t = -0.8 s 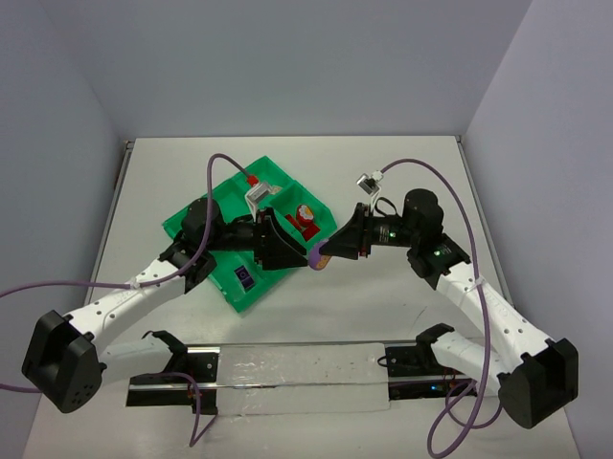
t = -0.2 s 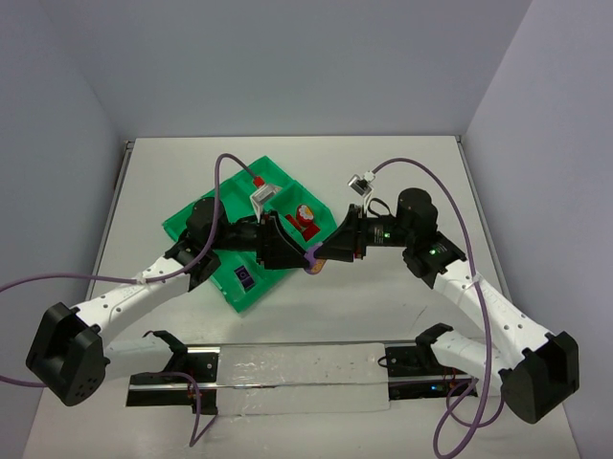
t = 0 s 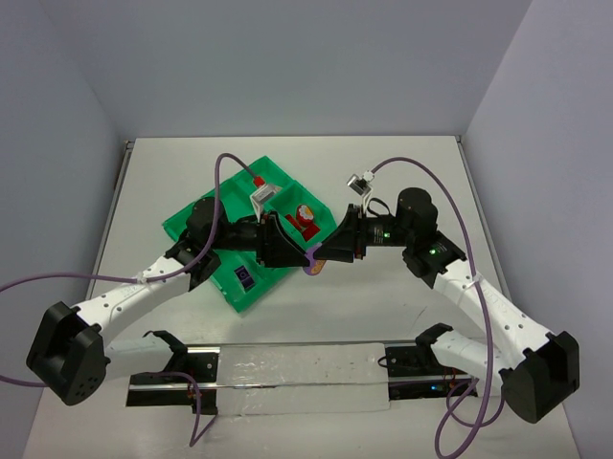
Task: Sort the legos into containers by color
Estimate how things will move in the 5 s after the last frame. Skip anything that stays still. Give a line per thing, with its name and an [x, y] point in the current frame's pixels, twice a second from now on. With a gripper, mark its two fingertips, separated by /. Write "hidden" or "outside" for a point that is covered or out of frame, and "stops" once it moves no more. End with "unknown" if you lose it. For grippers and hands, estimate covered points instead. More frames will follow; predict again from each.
purple lego brick: [310, 259] [310, 258] [307, 246] [306, 245] [306, 246] [282, 228] [231, 242] [219, 261] [225, 269] [227, 270] [237, 269]
rounded purple lego with orange print: [317, 260] [317, 257] [313, 246] [313, 245] [313, 246] [319, 249] [323, 243] [315, 243] [258, 243] [222, 264] [225, 270]
robot's left gripper: [310, 257]/[310, 261] [308, 254]/[309, 258] [303, 244]/[305, 248] [303, 244]/[305, 247] [303, 245]/[304, 248] [277, 226]/[279, 229] [226, 247]/[233, 242] [209, 262]/[219, 253] [182, 232]/[205, 213] [166, 221]/[191, 202] [166, 221]/[191, 203]
robot's right gripper: [313, 253]/[314, 249] [309, 247]/[317, 239] [313, 249]/[320, 240] [313, 249]/[317, 240] [312, 246]/[314, 243] [318, 249]/[322, 246] [322, 241]/[330, 240] [319, 242]/[327, 241] [255, 243]/[265, 239] [215, 253]/[241, 242] [285, 215]/[317, 211]

